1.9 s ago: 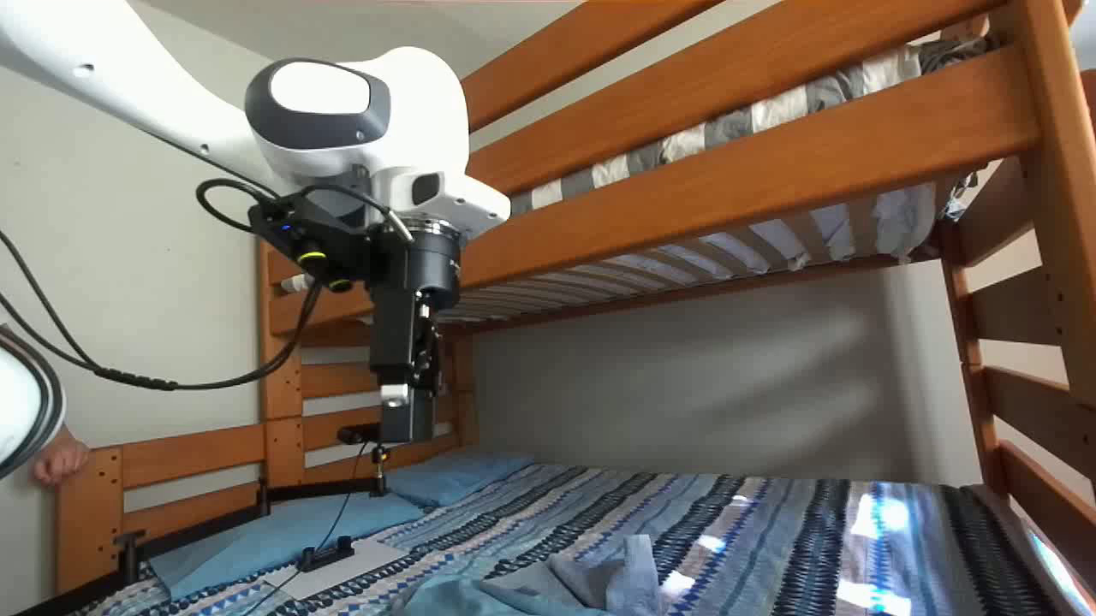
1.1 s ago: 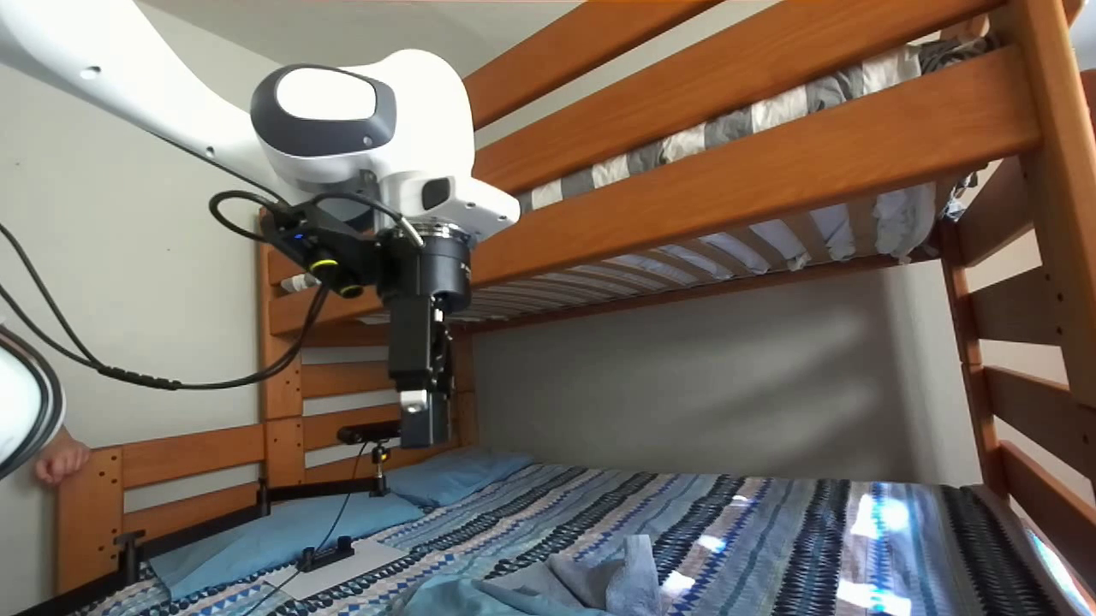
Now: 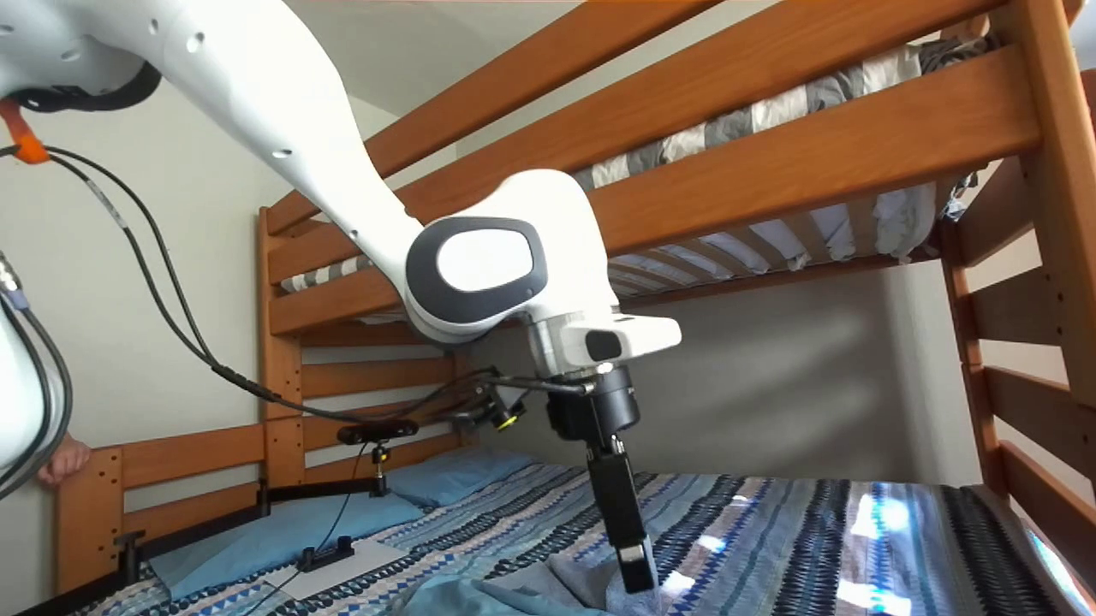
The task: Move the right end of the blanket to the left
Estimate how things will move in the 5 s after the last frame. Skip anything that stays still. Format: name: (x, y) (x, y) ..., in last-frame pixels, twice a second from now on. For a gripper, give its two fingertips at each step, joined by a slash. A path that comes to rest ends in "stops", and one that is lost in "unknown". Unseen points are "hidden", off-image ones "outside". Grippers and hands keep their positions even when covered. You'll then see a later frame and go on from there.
gripper: (639, 585)/(628, 540) outside/(678, 590) outside outside outside outside outside outside outside outside outside

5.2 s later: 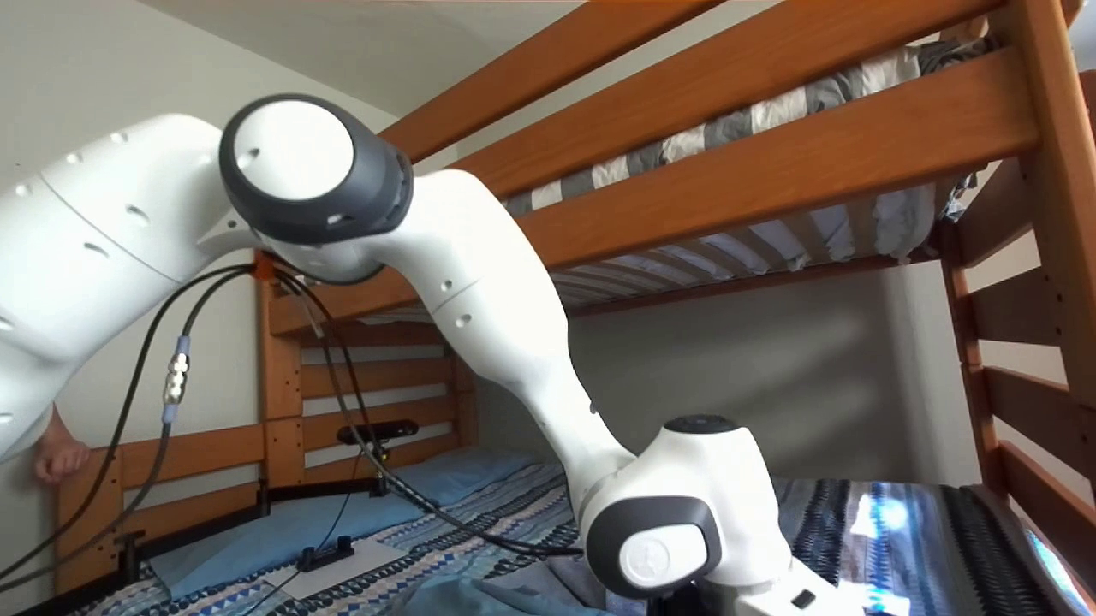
blue patterned blanket: (685, 551) (685, 551) (670, 548) (653, 544) (637, 541) stops
gripper: outside outside (617, 537)/(617, 536) (553, 474)/(552, 473) (507, 462)/(507, 462) (582, 478)/(557, 458) (762, 584)/(700, 536) outside/(813, 596) outside outside outside

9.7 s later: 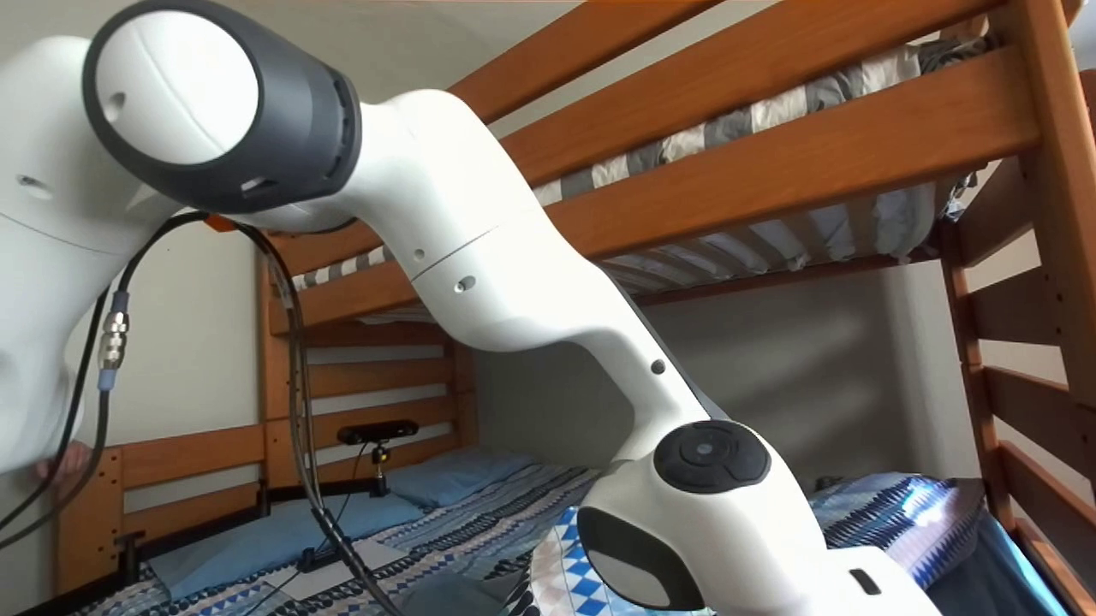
gripper: outside outside outside outside outside outside outside outside outside outside (394, 609)/(390, 607)

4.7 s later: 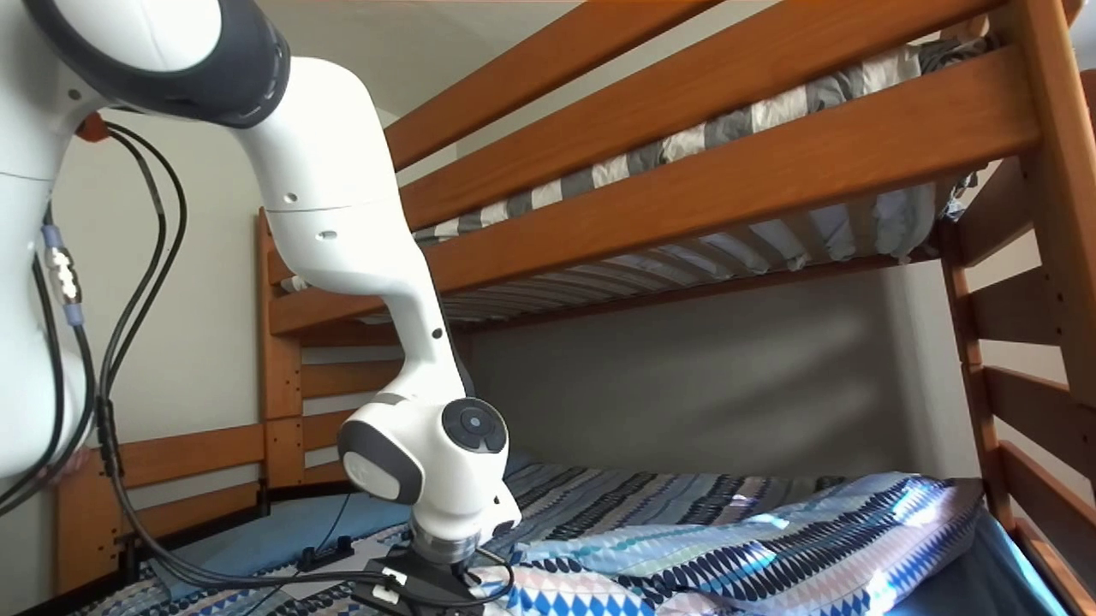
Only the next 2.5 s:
gripper: (426, 610)/(422, 609) (372, 611)/(368, 609) outside (410, 614)/(370, 598) (466, 550)/(411, 533) (519, 502)/(466, 489)

